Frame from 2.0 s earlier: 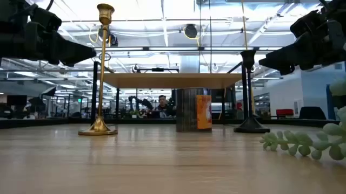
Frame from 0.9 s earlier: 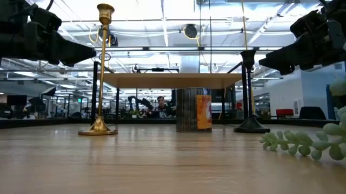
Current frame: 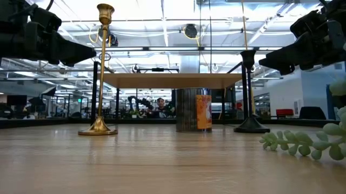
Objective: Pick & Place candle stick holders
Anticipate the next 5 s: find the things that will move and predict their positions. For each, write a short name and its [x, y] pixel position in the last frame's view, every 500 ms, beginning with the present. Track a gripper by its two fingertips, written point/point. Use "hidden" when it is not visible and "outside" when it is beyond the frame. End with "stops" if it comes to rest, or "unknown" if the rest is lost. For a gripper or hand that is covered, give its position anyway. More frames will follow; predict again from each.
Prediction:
robot's left gripper: [97, 54]/[92, 51] [97, 54]/[92, 51] [97, 54]/[92, 51] [97, 54]/[92, 51] [97, 54]/[92, 51] [97, 54]/[92, 51] [97, 54]/[92, 51] [97, 54]/[92, 51] [97, 52]/[92, 49] [92, 45]/[83, 36] [101, 61]/[92, 54]
robot's right gripper: [269, 63]/[263, 67] [269, 63]/[263, 67] [268, 58]/[262, 61] [268, 58]/[262, 61] [268, 58]/[262, 61] [268, 58]/[262, 61] [268, 58]/[262, 61] [268, 56]/[262, 59] [266, 42]/[260, 47] [266, 35]/[260, 41] [266, 33]/[260, 39]

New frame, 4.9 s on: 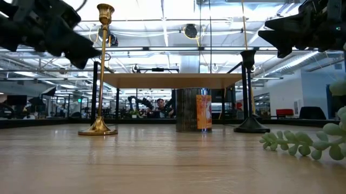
gold candlestick holder: [101, 70] [101, 69] [100, 68] [110, 37] [128, 6] [128, 29] [133, 50] stops
robot's left gripper: [101, 55]/[92, 47] [109, 56]/[97, 49] [110, 47]/[108, 46] [120, 12]/[120, 11] outside [134, 14]/[134, 14] [136, 39]/[136, 39] [136, 42]/[136, 41] [135, 46]/[136, 44] [128, 44]/[130, 41] [115, 22]/[115, 17]
robot's right gripper: [266, 33]/[260, 39] [266, 33]/[260, 39] [266, 32]/[260, 39] [265, 37]/[259, 44] [264, 42]/[258, 49] [263, 42]/[258, 49] [262, 38]/[257, 46] [262, 41]/[256, 49] stops

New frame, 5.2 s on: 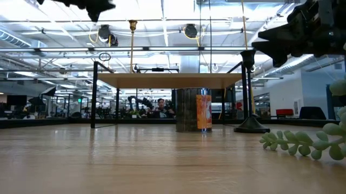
black candlestick holder: [250, 92] [250, 92] [250, 92] [250, 92] [250, 90] [238, 63] [201, 24] [172, 25] [167, 50] [168, 60] [168, 59]
robot's left gripper: [114, 4]/outside [110, 10]/[101, 3] [113, 11]/[104, 4] [112, 8]/[103, 1] stops
robot's right gripper: [260, 41]/[255, 48] [258, 62]/[253, 67] [252, 62]/[247, 67] [246, 69]/[241, 75] [244, 79]/[241, 81] [234, 62]/[234, 62] outside [169, 16]/[170, 17] [168, 45]/[168, 45] [169, 52]/[169, 52] [168, 53]/[169, 54]

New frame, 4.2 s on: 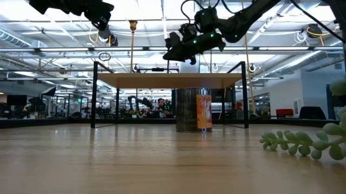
robot's left gripper: [112, 9]/[103, 0] [112, 9]/[103, 0] [112, 10]/[103, 0] [111, 10]/outside [112, 11]/[104, 1] [117, 12]/[110, 3] [117, 12]/[111, 3] [121, 2]/outside [122, 3]/outside [123, 6]/outside [123, 6]/outside
robot's right gripper: [169, 52]/[170, 52] [168, 53]/[169, 53] [167, 55]/[170, 57] [169, 43]/[173, 47] [203, 46]/[207, 47] [280, 27]/[276, 35] outside/[345, 47] outside outside outside outside

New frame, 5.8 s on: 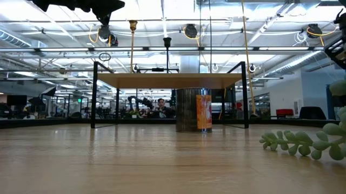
gold candlestick holder: hidden hidden hidden hidden hidden hidden [344, 30] [340, 44] [317, 47] [275, 30] [228, 14]
robot's right gripper: outside outside outside outside outside outside/[327, 43] [342, 34]/[340, 35] [314, 27]/[314, 27] [281, 16]/[281, 16] outside outside

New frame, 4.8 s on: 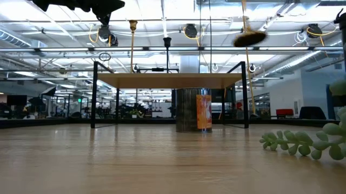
gold candlestick holder: [244, 6] [203, 26] [201, 43] [204, 46] [206, 48] stops
robot's left gripper: [123, 5]/outside [123, 5]/outside [123, 5]/outside [123, 5]/outside [123, 5]/outside [123, 5]/outside [123, 6]/outside [122, 7]/outside [120, 13]/[115, 4] [112, 17]/[106, 7] [69, 26]/[56, 14]
robot's right gripper: outside [193, 2]/[193, 2] [194, 22]/[194, 22] [197, 30]/[197, 30] [198, 34]/[198, 34] [196, 34]/[197, 34] [194, 35]/[199, 37] [200, 38]/[206, 39] [212, 36]/[216, 39] [218, 18]/[219, 30] outside/[222, 11]

